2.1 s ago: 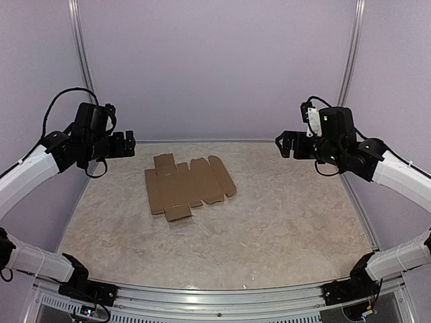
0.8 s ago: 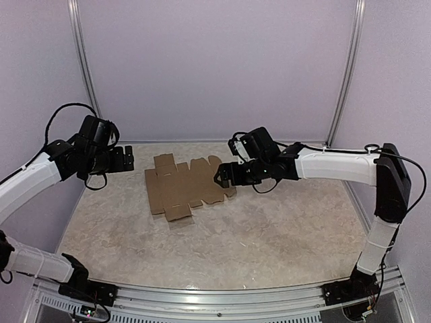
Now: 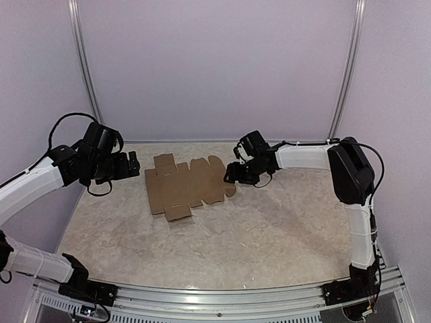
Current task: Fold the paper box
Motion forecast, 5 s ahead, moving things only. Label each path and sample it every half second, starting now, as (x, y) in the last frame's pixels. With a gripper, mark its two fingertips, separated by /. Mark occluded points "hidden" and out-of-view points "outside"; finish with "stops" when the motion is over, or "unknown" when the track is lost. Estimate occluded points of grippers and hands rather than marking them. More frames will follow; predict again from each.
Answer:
brown cardboard box blank: (188, 186) (188, 186) (193, 190) (200, 197) (207, 203) (205, 208) stops
robot's left gripper: (112, 172)/(139, 166) (113, 173)/(140, 165) (114, 173)/(140, 166) (114, 173)/(141, 165) (121, 177)/(147, 171) (114, 178)/(140, 171) (106, 177)/(132, 170) (99, 176)/(125, 167) stops
robot's right gripper: (226, 180)/(240, 181) (226, 179)/(234, 181) (228, 179)/(229, 179) (244, 191)/(244, 191) (256, 211)/(256, 211) (249, 207)/(265, 213) (233, 170)/(258, 168) (217, 162)/(235, 158) (211, 162)/(225, 163) (203, 166)/(212, 170) (201, 168)/(206, 171)

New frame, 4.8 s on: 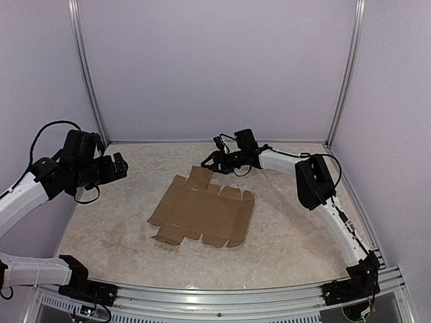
brown cardboard box blank: (203, 210) (203, 210) (206, 214) (208, 217) (211, 219) (211, 220) (211, 220) (211, 220) (211, 221) (213, 225) (225, 234)
robot's left gripper: (101, 175)/(126, 166) (102, 175)/(127, 166) (100, 174)/(125, 164) (106, 175)/(131, 166) (111, 175)/(136, 168) (111, 175)/(137, 168) stops
robot's right gripper: (202, 166)/(209, 170) (201, 172)/(204, 173) (209, 180)/(209, 180) (239, 183)/(239, 183) (256, 194)/(258, 195) (257, 192)/(271, 197) (238, 165)/(258, 166) (229, 176)/(243, 178) (229, 183)/(236, 184) (236, 190)/(236, 190) (253, 197)/(254, 197)

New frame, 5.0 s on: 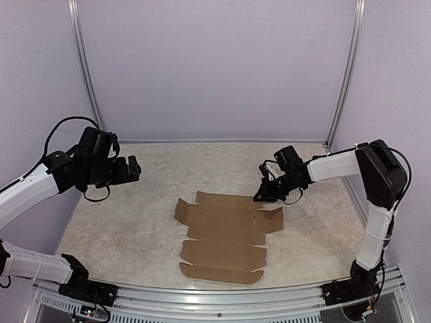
brown cardboard box blank: (226, 234) (229, 229) (222, 229) (222, 229) (222, 229) (219, 231) (218, 231) (216, 232) (211, 234) stops
robot's left gripper: (114, 176)/(140, 170) (123, 173)/(149, 169) stops
robot's right gripper: (256, 199)/(256, 199) (273, 208)/(273, 208) (264, 202)/(276, 207) (260, 183)/(273, 185) (251, 198)/(259, 198) (251, 206)/(256, 207) (252, 207)/(254, 208) (249, 209)/(252, 210) (247, 213)/(250, 214) (244, 216)/(246, 217) (244, 217)/(245, 217)

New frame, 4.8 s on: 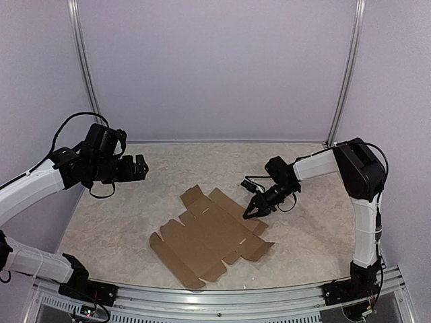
brown cardboard box blank: (208, 236) (209, 228) (214, 222) (220, 215) (217, 211) (213, 207) (211, 202) (209, 198) (207, 200) (207, 205) (211, 221)
robot's left gripper: (121, 172)/(147, 169) (121, 172)/(147, 169) (123, 167)/(149, 162) (147, 162)/(166, 155) (170, 155)/(171, 155) (178, 163)/(179, 163) (185, 166)/(186, 166) (189, 168)/(189, 168) (191, 165)/(191, 164) (174, 176)/(175, 176) (170, 182)/(170, 182)
robot's right gripper: (244, 217)/(245, 218) (244, 209)/(244, 209) (238, 196)/(238, 196) (234, 184)/(234, 183) (229, 182)/(229, 182) (228, 175)/(228, 175) (227, 171)/(227, 170) (224, 169)/(224, 168) (222, 170)/(222, 169) (225, 179)/(225, 178) (228, 189)/(228, 189)

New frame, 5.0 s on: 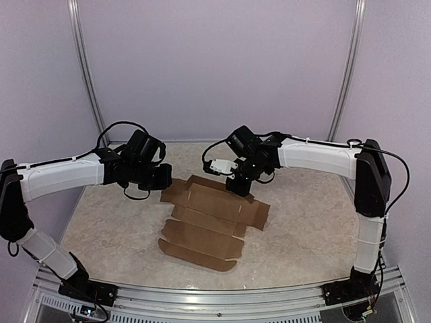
brown cardboard box blank: (211, 221) (211, 226) (210, 229) (210, 230) (211, 230) (211, 230) (212, 230) (213, 229) (213, 225) (216, 219) (221, 217)
robot's left gripper: (170, 182)/(170, 182) (169, 192)/(169, 192) (170, 208)/(171, 208) (172, 214)/(172, 214) (173, 218)/(173, 219) (178, 218)/(178, 218) (186, 220)/(187, 220) (191, 222)/(191, 222) (192, 216)/(192, 216) (176, 182)/(177, 182) (146, 172)/(146, 172)
robot's right gripper: (228, 189)/(228, 189) (229, 193)/(229, 193) (229, 199)/(229, 199) (229, 200)/(229, 199) (229, 199)/(230, 199) (232, 202)/(232, 202) (232, 201)/(232, 200) (233, 200)/(233, 199) (234, 196)/(234, 196) (239, 186)/(239, 186) (235, 186)/(235, 186)

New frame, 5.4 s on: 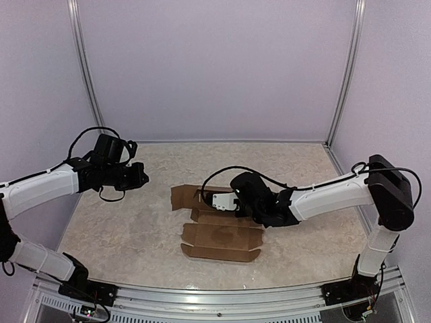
robot's left gripper: (147, 179)/(147, 179) (158, 190)/(158, 190) (172, 191)/(172, 191) (178, 194)/(179, 194) (174, 198)/(175, 198) (167, 197)/(167, 197) (174, 186)/(174, 186) (188, 193)/(188, 193) (184, 200)/(184, 200) (179, 206)/(179, 206) (185, 208)/(185, 208)
robot's right gripper: (235, 191)/(235, 191) (237, 196)/(237, 195) (237, 201)/(237, 200) (236, 202)/(236, 202) (236, 201)/(236, 201) (234, 204)/(234, 204) stops

